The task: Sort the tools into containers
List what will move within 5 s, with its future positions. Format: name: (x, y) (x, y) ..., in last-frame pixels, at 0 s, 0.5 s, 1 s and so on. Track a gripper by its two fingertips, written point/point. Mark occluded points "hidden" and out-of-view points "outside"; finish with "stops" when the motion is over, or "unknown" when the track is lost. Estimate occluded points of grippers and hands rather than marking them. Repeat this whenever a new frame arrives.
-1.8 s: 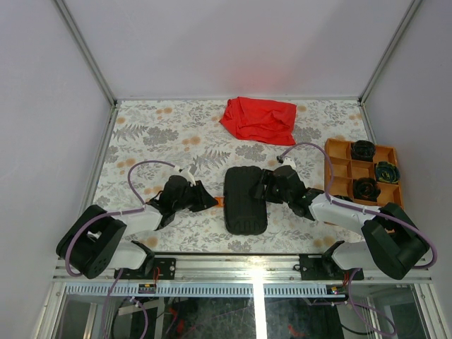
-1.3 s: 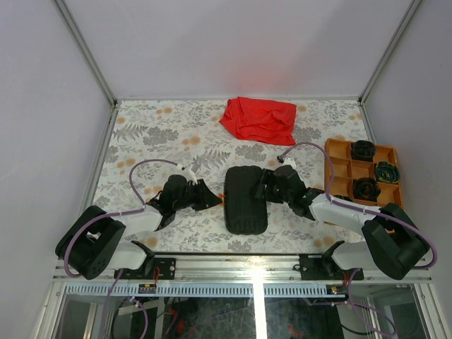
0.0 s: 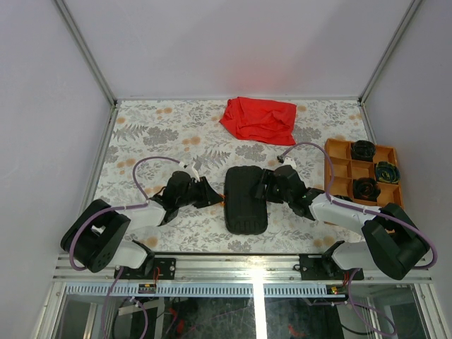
robot's left gripper: (220, 198)/(223, 198) (219, 197)/(220, 197) (219, 196)/(221, 196) (221, 196)/(222, 196) (225, 195)/(227, 195) (226, 195)/(229, 195) (228, 195)/(232, 194) (227, 195)/(232, 194) (227, 195)/(235, 194) stops

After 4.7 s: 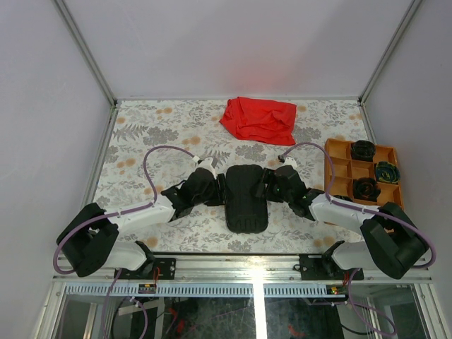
robot's left gripper: (225, 197)/(235, 196) (224, 198)/(235, 197) (213, 188)/(226, 186) (209, 195)/(214, 195) (209, 202)/(213, 202) (214, 199)/(217, 199) (217, 200)/(220, 200) (221, 200)/(224, 200) (207, 190)/(218, 188) (178, 161)/(201, 156) (146, 164)/(171, 155)
robot's right gripper: (252, 189)/(265, 192) (251, 189)/(265, 192) (251, 189)/(265, 192) (251, 189)/(264, 192) (250, 189)/(264, 192) (250, 189)/(264, 191) (250, 189)/(264, 191) (250, 189)/(264, 191) (258, 190)/(277, 191) (274, 174)/(297, 171) (301, 173)/(326, 174)

